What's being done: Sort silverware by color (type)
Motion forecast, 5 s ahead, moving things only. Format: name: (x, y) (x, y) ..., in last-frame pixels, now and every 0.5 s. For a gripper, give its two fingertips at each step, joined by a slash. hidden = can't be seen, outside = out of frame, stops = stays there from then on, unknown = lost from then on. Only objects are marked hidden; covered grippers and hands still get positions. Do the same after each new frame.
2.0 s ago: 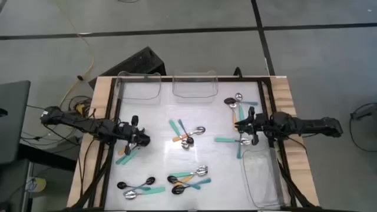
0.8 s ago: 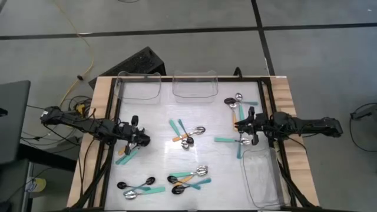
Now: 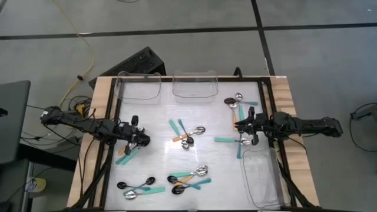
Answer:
robot's left gripper: (150, 140)/(150, 140) (150, 128)/(150, 128) (149, 130)/(149, 130) (147, 109)/(147, 109) (164, 106)/(165, 109) (163, 100)/(166, 110) (158, 122)/(158, 133) (153, 126)/(156, 136) (157, 122)/(159, 132) stops
robot's right gripper: (234, 126)/(234, 123) (234, 126)/(234, 123) (234, 126)/(234, 123) (238, 111)/(238, 109) (231, 117)/(232, 116) (230, 132)/(234, 132) (213, 133)/(217, 129) (228, 131)/(234, 129) (238, 135)/(245, 134) (237, 137)/(243, 137) (240, 137)/(242, 137)

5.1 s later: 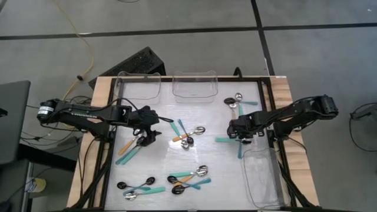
black spoon with blue handle: (240, 140) (235, 125) (226, 120) (242, 157) (260, 181) (257, 182) (255, 184) stops
robot's left gripper: (159, 122)/(161, 132) (159, 122)/(161, 132) (161, 117)/(164, 127) (162, 117)/(164, 127) (164, 115)/(166, 126) (164, 115)/(167, 125) (164, 115)/(167, 125) (165, 116)/(167, 126) (165, 125)/(166, 134) (163, 139)/(167, 145) (162, 145)/(162, 154)
robot's right gripper: (240, 137)/(242, 137) (235, 122)/(235, 122) (224, 115)/(224, 115) (239, 151)/(239, 151) (256, 175)/(257, 175) (262, 174)/(262, 174) (259, 174)/(263, 173) (259, 177)/(268, 176) (228, 166)/(232, 163) (197, 171)/(195, 163) (196, 187)/(193, 180)

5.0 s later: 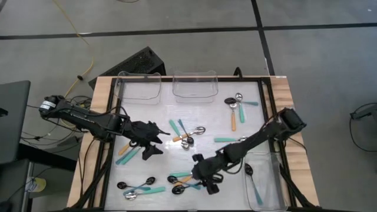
black spoon with blue handle: (191, 185) (191, 185) (191, 185) (191, 185) (189, 182) (190, 181) (190, 181) (190, 182) (190, 181) (204, 180) (228, 180)
robot's right gripper: (196, 186)/(193, 179) (201, 191)/(198, 184) (200, 186)/(197, 179) (202, 184)/(200, 180) (200, 176)/(199, 175) (192, 178)/(192, 176) (192, 186)/(190, 181) (191, 184)/(189, 180) (191, 182)/(191, 181) (194, 172)/(194, 171) (250, 176)/(250, 176)

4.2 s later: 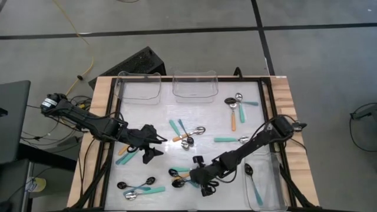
black spoon with blue handle: (191, 180) (215, 180) (239, 180) (263, 180) (264, 181) stops
robot's left gripper: (162, 143)/(164, 152) (162, 142)/(164, 152) (162, 141)/(164, 150) (162, 138)/(166, 145) (159, 138)/(162, 148) (134, 138)/(140, 146) (128, 144)/(133, 149) (132, 147)/(135, 151) (138, 147)/(141, 151) stops
robot's right gripper: (191, 180)/(191, 179) (219, 172)/(220, 172) (261, 177)/(261, 176) (260, 174)/(263, 173) (252, 174)/(260, 170) (219, 149)/(226, 145) (217, 141)/(221, 135) (222, 141)/(226, 135) stops

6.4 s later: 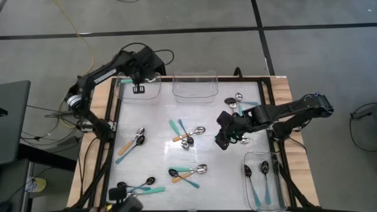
silver spoon with green handle: (138, 80) (140, 88) stops
silver spoon with green handle: (232, 140) (232, 140) (232, 140) (232, 140) (232, 140) (232, 140) (232, 140) (226, 138) (204, 138) (203, 138) (201, 139)
robot's left gripper: (140, 80)/(140, 80) (140, 80)/(140, 84) (144, 83)/(146, 89) (169, 115)/(168, 120) (176, 126)/(175, 131) (176, 126)/(175, 131) (176, 125)/(175, 130) (172, 129)/(171, 134) (185, 129)/(184, 136) (194, 129)/(191, 135) (198, 127)/(194, 132)
robot's right gripper: (215, 138)/(220, 131) (215, 139)/(219, 132) (215, 138)/(219, 132) (228, 124)/(234, 119) (239, 112)/(245, 110) (236, 139)/(240, 133) (235, 143)/(237, 137) (228, 141)/(229, 140) (207, 143)/(207, 142) stops

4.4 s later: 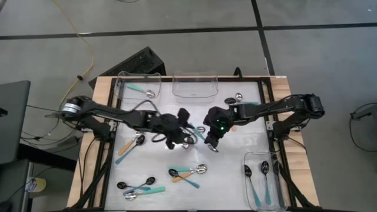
silver spoon with green handle: (203, 138) (202, 139) (200, 139) (185, 123) (151, 82) (142, 85) (137, 88) (138, 91) stops
robot's left gripper: (194, 129)/(190, 136) (198, 127)/(194, 132) (195, 130)/(195, 131) (183, 120)/(182, 121) (140, 84)/(140, 85) (128, 86)/(128, 88) (125, 79)/(126, 88) (131, 81)/(136, 89) (155, 114)/(156, 121) (179, 132)/(175, 138) (186, 130)/(182, 136)
robot's right gripper: (205, 143)/(205, 142) (204, 145)/(205, 144) (204, 142)/(204, 141) (205, 132)/(207, 128) (212, 125)/(216, 119) (211, 131)/(215, 125) (211, 131)/(215, 125) (211, 131)/(215, 125) (210, 128)/(213, 122) (211, 135)/(214, 129) (213, 142)/(215, 135)

